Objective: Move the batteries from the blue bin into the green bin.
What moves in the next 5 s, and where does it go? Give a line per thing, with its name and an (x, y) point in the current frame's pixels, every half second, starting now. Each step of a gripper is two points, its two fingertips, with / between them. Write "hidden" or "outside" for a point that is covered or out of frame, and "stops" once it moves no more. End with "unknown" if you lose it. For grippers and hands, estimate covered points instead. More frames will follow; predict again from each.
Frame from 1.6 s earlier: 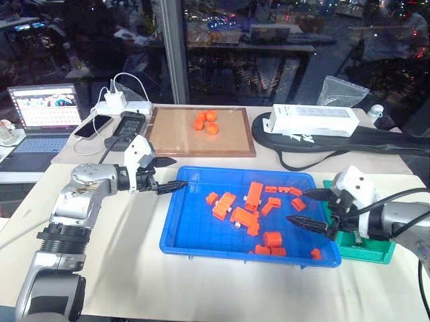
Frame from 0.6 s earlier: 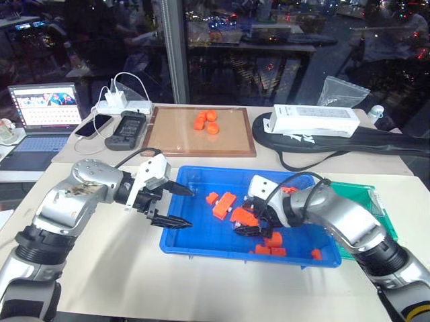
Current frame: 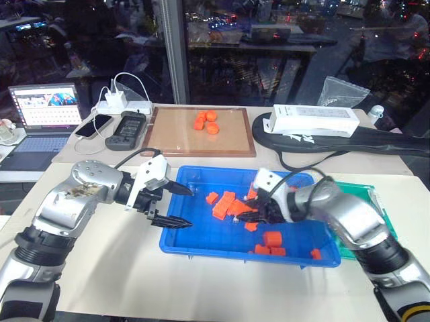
grey battery: (236, 215) (236, 214) (236, 213) (235, 212) (261, 200) (326, 206) (354, 215) (348, 215) hidden hidden hidden
long orange block: (241, 210) (269, 214) (292, 216) (290, 215) (292, 215) (291, 213) (289, 213) (290, 213) (290, 213) (288, 213) hidden
long orange block: (253, 196) (253, 196) (253, 196) hidden (261, 197) (258, 196) (256, 196) (257, 197) (257, 197) (259, 194) (248, 210)
small orange block: (251, 225) (279, 226) (301, 227) (300, 227) (303, 228) (301, 226) (299, 226) stops
left gripper: (193, 194)/(193, 224) (196, 194)/(194, 224) (197, 194)/(195, 225) (192, 193)/(191, 224) (200, 188)/(200, 218) (214, 177)/(212, 207) (212, 170)/(212, 198) (200, 165)/(204, 194) (193, 168)/(198, 197) stops
right gripper: (244, 202)/(236, 217) (244, 198)/(236, 219) (242, 196)/(235, 221) (235, 200)/(231, 222) (260, 190)/(254, 209) (327, 196)/(315, 214) (331, 193)/(318, 213) (284, 172)/(271, 197) (261, 184)/(243, 199) (265, 185)/(253, 195) (256, 195)/(243, 212)

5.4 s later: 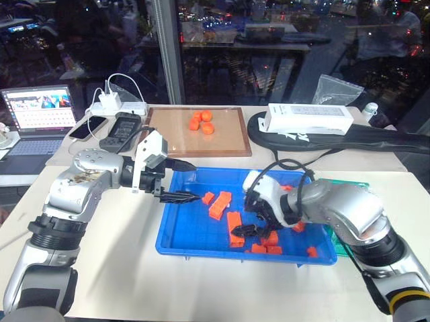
grey battery: hidden (251, 202) (251, 202) (258, 196) (296, 188) (346, 202) (346, 223) hidden (348, 224) hidden (347, 224)
long orange block: (219, 205) (218, 205) (218, 205) (219, 205) (220, 205) (219, 205) (219, 205) (221, 205) (221, 201) (232, 199) (269, 201)
left gripper: (197, 168)/(202, 197) (197, 168)/(202, 197) (195, 170)/(199, 199) (197, 170)/(202, 198) (204, 166)/(208, 194) (210, 162)/(213, 190) (199, 163)/(203, 191) (185, 164)/(191, 191) stops
right gripper: (245, 207)/(231, 232) (251, 184)/(239, 205) (254, 192)/(243, 212) (255, 193)/(250, 200) (293, 184)/(288, 190) (346, 178)/(335, 189) (311, 176)/(294, 197) (228, 189)/(218, 212) (227, 191)/(218, 210) (238, 189)/(228, 207) (269, 189)/(258, 207)

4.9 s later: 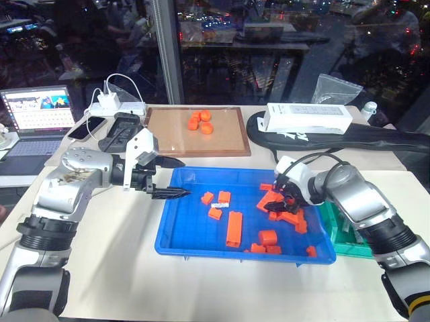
grey battery: (220, 205) (220, 205) (220, 205) (219, 206) (219, 205) (219, 205) (263, 178) (318, 201) (338, 216) hidden hidden
left gripper: (185, 164)/(191, 193) (184, 166)/(190, 194) (183, 169)/(189, 197) (182, 170)/(189, 197) (183, 170)/(189, 197) (183, 170)/(189, 197) (195, 162)/(199, 191) (210, 157)/(213, 185) (205, 143)/(212, 170) (189, 135)/(203, 159) (185, 138)/(201, 161)
right gripper: (275, 188)/(263, 207) (245, 192)/(237, 207) (222, 195)/(216, 207) (222, 198)/(217, 205) (222, 200)/(216, 208) (224, 201)/(220, 209) (271, 175)/(265, 182) (327, 191)/(321, 198) (357, 171)/(340, 187) (316, 151)/(295, 172) (289, 154)/(269, 171)

